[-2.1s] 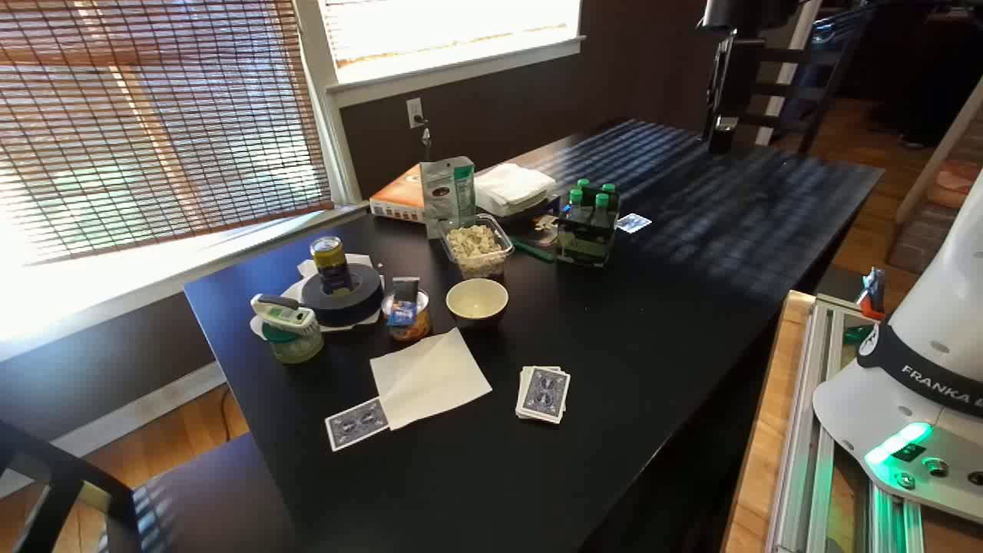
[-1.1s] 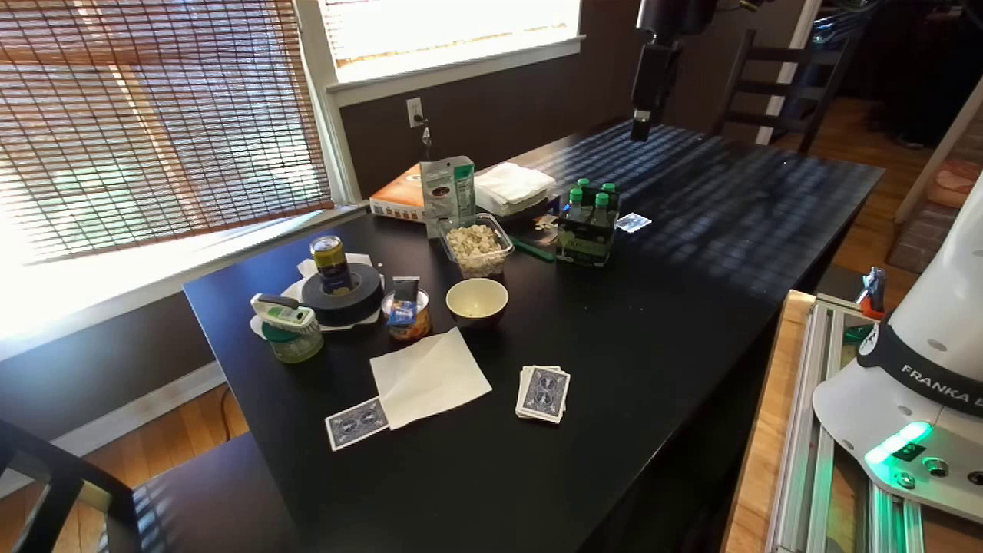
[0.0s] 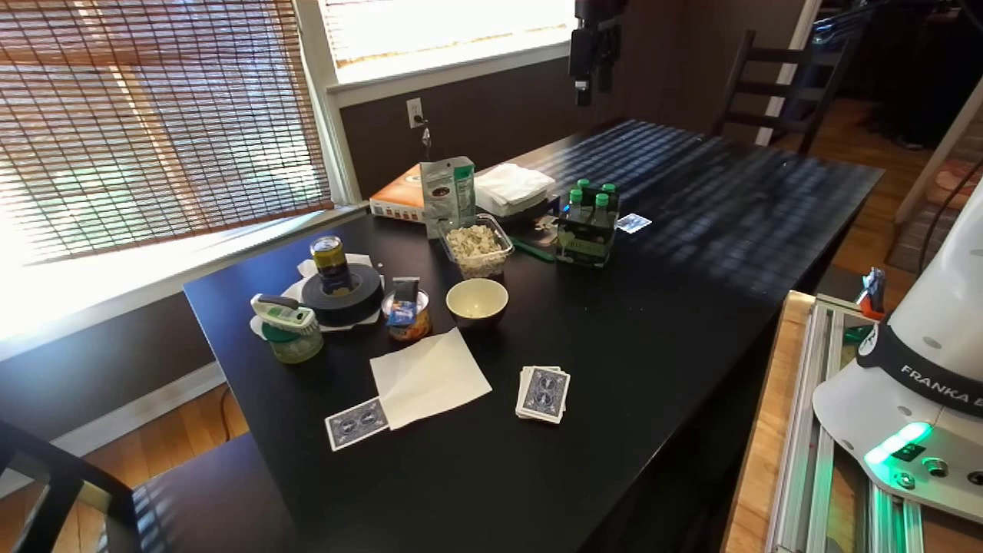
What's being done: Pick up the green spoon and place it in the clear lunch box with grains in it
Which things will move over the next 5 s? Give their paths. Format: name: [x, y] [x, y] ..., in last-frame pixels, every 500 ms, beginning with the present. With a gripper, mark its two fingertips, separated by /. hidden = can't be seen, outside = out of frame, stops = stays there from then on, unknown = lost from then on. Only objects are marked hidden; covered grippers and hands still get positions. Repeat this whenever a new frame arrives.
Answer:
gripper: [604, 91]/[584, 104] [586, 129]/[567, 143] [560, 174]/[548, 190] [554, 179]/[542, 194] [546, 206]/[534, 223] [538, 228]/[525, 246] [536, 242]/[526, 255] [533, 245]/[527, 251] [538, 239]/[523, 255] [531, 237]/[513, 255] [539, 239]/[524, 254]

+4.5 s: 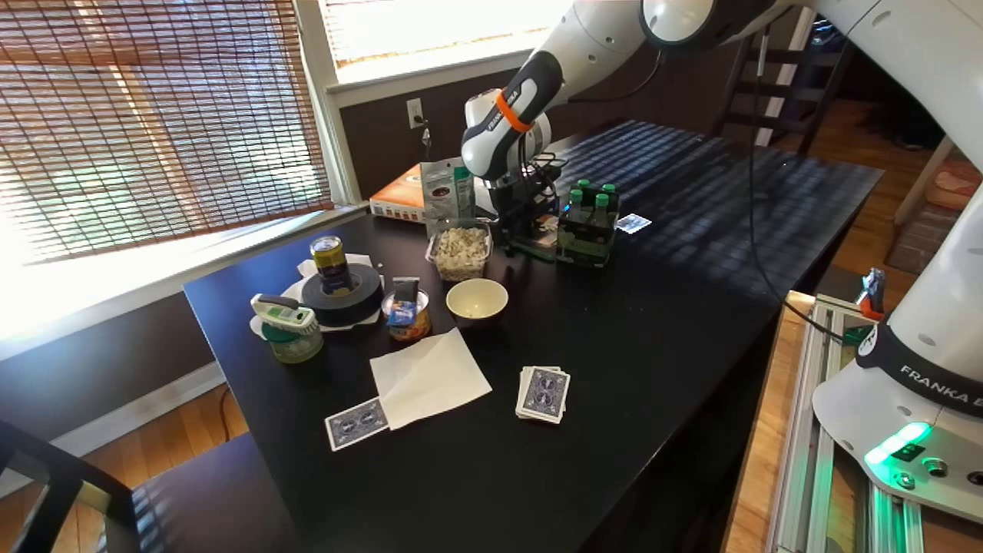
green spoon: [527, 247] [527, 247] [527, 247] [527, 247] [527, 247] [527, 247] [527, 247] [527, 245] [522, 237] [520, 224] [507, 220]
gripper: [531, 237]/[513, 255] [539, 239]/[523, 254] [540, 239]/[526, 253] [537, 240]/[524, 253] [528, 236]/[514, 251] [530, 239]/[518, 252] [530, 241]/[524, 248] [530, 242]/[529, 244] [524, 235]/[523, 237] [523, 220]/[521, 221] [514, 217]/[513, 219]

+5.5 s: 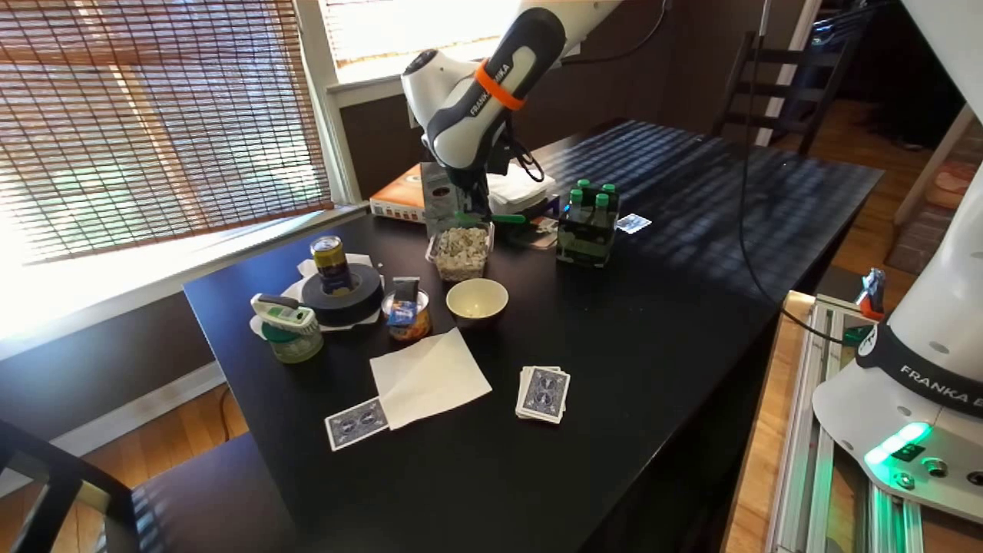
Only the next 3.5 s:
green spoon: [487, 220] [477, 221] [473, 226] [471, 226] [469, 226] [467, 230] stops
gripper: [488, 216]/[488, 218] [476, 219]/[476, 222] [469, 223]/[468, 226] [467, 222]/[467, 225] [466, 222]/[465, 225] [462, 223]/[461, 229] [455, 221]/[450, 244] [461, 189]/[452, 218]

